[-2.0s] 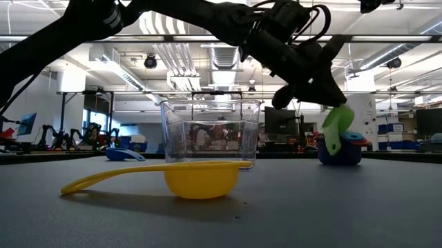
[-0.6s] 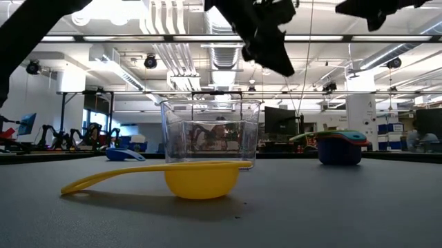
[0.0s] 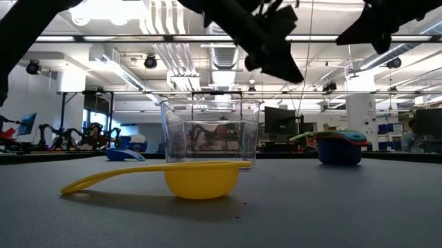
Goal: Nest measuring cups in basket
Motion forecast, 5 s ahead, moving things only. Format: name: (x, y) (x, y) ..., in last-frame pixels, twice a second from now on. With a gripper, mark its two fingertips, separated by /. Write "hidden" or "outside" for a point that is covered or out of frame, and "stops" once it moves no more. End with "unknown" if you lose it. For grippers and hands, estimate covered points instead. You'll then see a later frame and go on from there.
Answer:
green measuring cup: (326, 136) (326, 136) (326, 136) (326, 136) (326, 136) (326, 136) (331, 136) (337, 135) (342, 135) (346, 135) (347, 135)
robot's left gripper: (298, 82)/(301, 81) (267, 40)/(270, 37) (225, 22)/(226, 19) (204, 11)/(205, 7) (204, 11)/(204, 7) (203, 11)/(204, 8) (204, 11)/(204, 8) (203, 12)/(204, 9) (203, 13)/(204, 9) (203, 12)/(204, 9) (202, 18)/(202, 15)
robot's right gripper: (331, 49)/(331, 49) (314, 56)/(314, 56) (297, 82)/(297, 82) (291, 112)/(291, 112) (294, 128)/(294, 128) (295, 136)/(295, 136) (301, 140)/(301, 140) (312, 140)/(312, 140) (328, 139)/(328, 139) (331, 137)/(331, 137) (311, 89)/(311, 89)

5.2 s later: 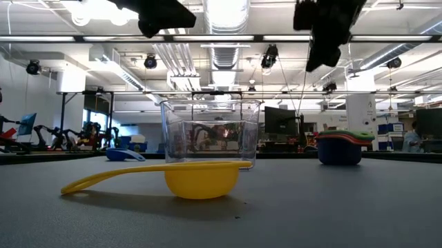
blue measuring cup: (122, 154) (122, 154) (122, 154) (122, 154) (122, 154) (123, 154) (122, 153) (123, 146) (129, 136) (160, 87) (210, 37)
robot's left gripper: (196, 25)/(196, 21) (150, 63)/(152, 62) (132, 88)/(134, 88) (135, 117)/(135, 119) (131, 140)/(128, 141) (134, 147)/(127, 152) (134, 153)/(127, 158) (132, 155)/(130, 156) (136, 140)/(136, 140) (167, 82)/(167, 82) (214, 23)/(214, 23)
robot's right gripper: (304, 66)/(304, 66) (303, 48)/(303, 48) (290, 41)/(290, 41) (290, 42)/(290, 42) (291, 43)/(291, 44) (292, 44)/(292, 44) (292, 44)/(292, 44) (292, 44)/(292, 44) (292, 44)/(292, 44) (292, 44)/(292, 44) (304, 23)/(304, 23)

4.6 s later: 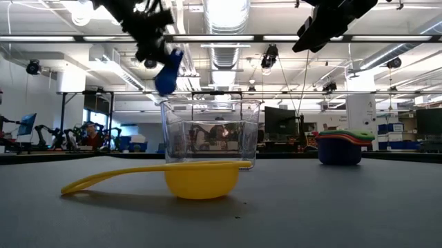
blue measuring cup: (168, 75) (220, 28) (270, 25) (300, 47) (329, 69) (346, 85) (343, 94) (341, 103) (339, 112) (339, 116) (339, 117)
robot's left gripper: (175, 70)/(175, 70) (225, 14)/(225, 14) (274, 7)/(274, 7) (320, 28)/(320, 28) (350, 48)/(350, 48) (355, 68)/(355, 68) (352, 78)/(352, 78) (348, 84)/(348, 84) (345, 92)/(346, 92) (345, 92)/(347, 94) (350, 93)/(351, 94)
robot's right gripper: (293, 44)/(293, 44) (308, 18)/(308, 19) outside outside outside stops

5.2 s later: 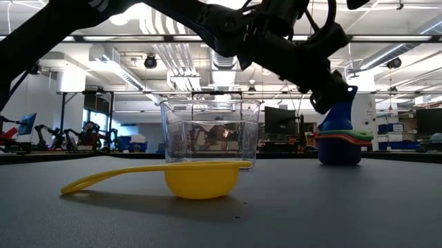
robot's left gripper: (348, 93)/(351, 96) (345, 84)/(353, 93) (350, 69)/(357, 77) (344, 82)/(345, 83) (349, 91)/(349, 91) (345, 84)/(345, 84) (345, 74)/(348, 78) (349, 90)/(351, 93) (351, 88)/(351, 88) (351, 84)/(351, 84) (353, 80)/(353, 80)

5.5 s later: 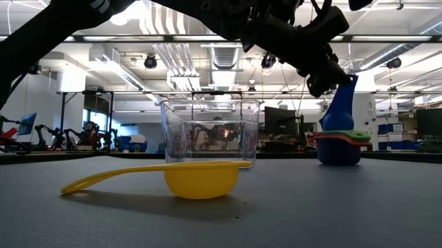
robot's left gripper: (350, 78)/(350, 78) (355, 76)/(355, 76) (356, 80)/(356, 80) (351, 83)/(351, 83) (349, 91)/(349, 91) (344, 97)/(348, 108) (340, 70)/(346, 86) outside outside outside outside
robot's right gripper: outside outside outside outside outside outside outside (345, 62)/(345, 62) (336, 73)/(336, 73) (339, 41)/(339, 41) (350, 75)/(350, 75)

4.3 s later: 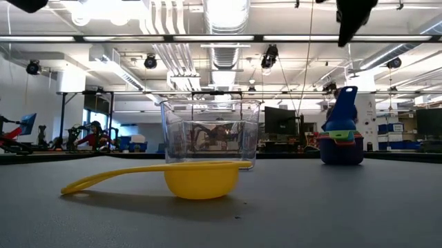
blue measuring cup: (340, 117) (340, 117) (340, 117) (340, 117) (339, 113) (339, 106) (338, 96) (336, 97) (332, 99) (315, 77) (276, 2)
robot's right gripper: (339, 45)/(339, 45) (345, 60)/(345, 60) (351, 81)/(348, 82) (350, 97)/(347, 96) (345, 94)/(345, 94) (336, 72)/(336, 72) (336, 66)/(336, 66) (333, 62)/(333, 62) (333, 77)/(333, 77) (316, 53)/(316, 53) outside

